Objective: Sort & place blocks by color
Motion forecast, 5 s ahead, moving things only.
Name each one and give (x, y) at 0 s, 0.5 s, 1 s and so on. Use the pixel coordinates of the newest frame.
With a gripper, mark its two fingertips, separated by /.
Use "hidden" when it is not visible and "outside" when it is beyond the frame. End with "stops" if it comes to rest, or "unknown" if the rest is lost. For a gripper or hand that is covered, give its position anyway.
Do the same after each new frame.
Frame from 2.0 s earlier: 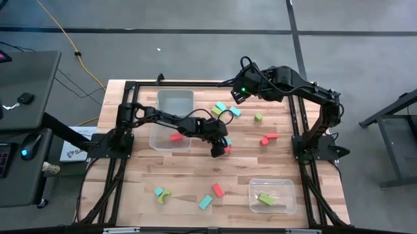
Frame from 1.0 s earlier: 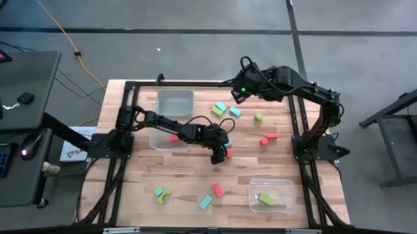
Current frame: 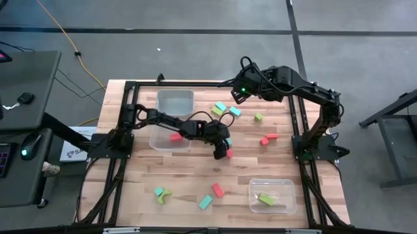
blue rectangular block: (227, 142) (226, 142) (226, 141) (226, 140) (231, 137) (232, 122) (220, 96) (194, 78) hidden hidden hidden
robot's left gripper: (226, 138)/(228, 146) (226, 140)/(227, 147) (224, 138)/(226, 145) (225, 139)/(226, 143) (230, 138)/(231, 141) (232, 123)/(233, 127) (217, 94)/(219, 97) (189, 75)/(191, 78) (177, 82)/(179, 85) (177, 95)/(179, 98) (176, 103)/(178, 106)
robot's right gripper: (244, 84)/(252, 79) (244, 84)/(252, 79) (244, 84)/(252, 79) (244, 84)/(252, 79) (244, 84)/(253, 79) (247, 78)/(256, 72) (257, 65)/(266, 59) (262, 59)/(271, 54) (260, 56)/(270, 53) stops

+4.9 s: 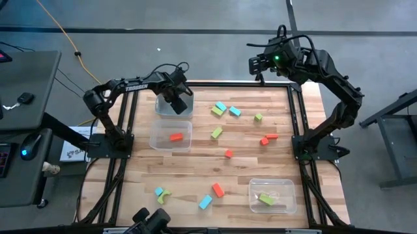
robot's left gripper: (176, 102)/(178, 105) (178, 105)/(179, 107) (177, 107)/(179, 110) (176, 106)/(179, 110) (177, 101)/(181, 106) (181, 89)/(184, 95) (179, 77)/(183, 83) (171, 72)/(175, 77) stops
robot's right gripper: (257, 56)/(267, 54) (257, 56)/(267, 54) (257, 56)/(267, 54) (258, 56)/(267, 54) (257, 56)/(267, 54) (256, 63)/(265, 60) (254, 79)/(262, 75) (245, 89)/(252, 85) (237, 98)/(244, 94) (237, 107)/(242, 101) (256, 116)/(261, 110)

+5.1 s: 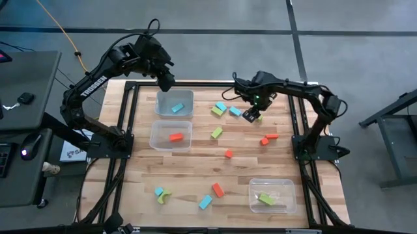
robot's left gripper: (169, 70)/(174, 76) (170, 70)/(174, 76) (170, 70)/(174, 76) (170, 70)/(174, 76) (171, 68)/(176, 73) (171, 68)/(176, 73) (171, 68)/(176, 73) (172, 67)/(175, 74) (172, 67)/(175, 74) (173, 73)/(177, 78) (176, 85)/(180, 90)
robot's right gripper: (257, 117)/(262, 112) (256, 119)/(262, 114) (255, 117)/(261, 112) (257, 119)/(263, 114) (255, 118)/(262, 114) (256, 120)/(261, 116) (255, 121)/(258, 120) (248, 128)/(252, 127) (246, 144)/(249, 144) (257, 171)/(259, 169) (272, 185)/(274, 182)

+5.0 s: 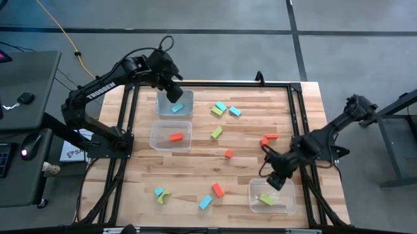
robot's left gripper: (176, 85)/(180, 90) (183, 98)/(186, 104) (184, 101)/(187, 108) (184, 101)/(187, 108) (184, 101)/(187, 108) (184, 101)/(187, 108) (183, 102)/(187, 108) (186, 102)/(188, 109) (192, 96)/(193, 104) (202, 91)/(203, 99) (214, 104)/(215, 112)
robot's right gripper: (272, 185)/(274, 182) (277, 194)/(279, 191) (276, 197)/(280, 193) (276, 197)/(279, 193) (275, 197)/(279, 193) (275, 200)/(281, 193) (266, 190)/(273, 186) (253, 168)/(260, 165) (247, 152)/(254, 150) (244, 131)/(251, 129) (253, 109)/(260, 107)

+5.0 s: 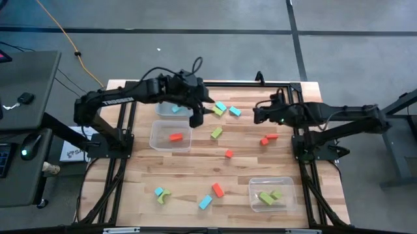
red cube: (229, 153) (229, 153) (229, 153) (229, 153) (229, 153) (229, 154) (229, 154) (229, 154) (228, 152) (227, 145) (211, 121)
robot's left gripper: (214, 104)/(215, 112) (226, 102)/(227, 111) (232, 115)/(233, 125) (235, 141)/(232, 151) (233, 145)/(230, 155) (232, 148)/(228, 158) (230, 150)/(227, 159) (230, 149)/(227, 158) (229, 151)/(228, 156) (228, 142)/(227, 145) (213, 116)/(213, 119)
robot's right gripper: (253, 109)/(260, 107) (256, 106)/(263, 104) (257, 103)/(264, 101) stops

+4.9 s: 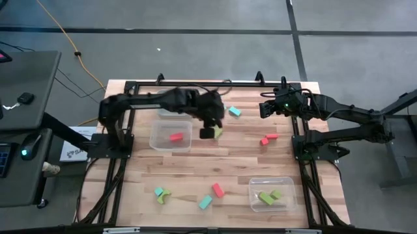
red cube: (216, 124) (190, 109) (178, 118) (170, 125) (168, 130) (166, 135) stops
robot's left gripper: (218, 119)/(218, 123) (190, 106)/(191, 110) (172, 115)/(173, 118) (164, 128)/(165, 131) (162, 133)/(163, 136) (164, 135)/(165, 138) (163, 136)/(165, 140) (162, 136)/(164, 142) (168, 132)/(169, 138) (183, 113)/(183, 120) (190, 88)/(192, 95)
robot's right gripper: (259, 104)/(266, 102) (259, 104)/(266, 102) (259, 104)/(266, 102) (259, 104)/(266, 102) (259, 103)/(266, 102) (259, 103)/(266, 101) (258, 103)/(265, 101) (258, 102)/(265, 101) (254, 103)/(261, 102) (246, 82)/(254, 80) (242, 69)/(251, 65)

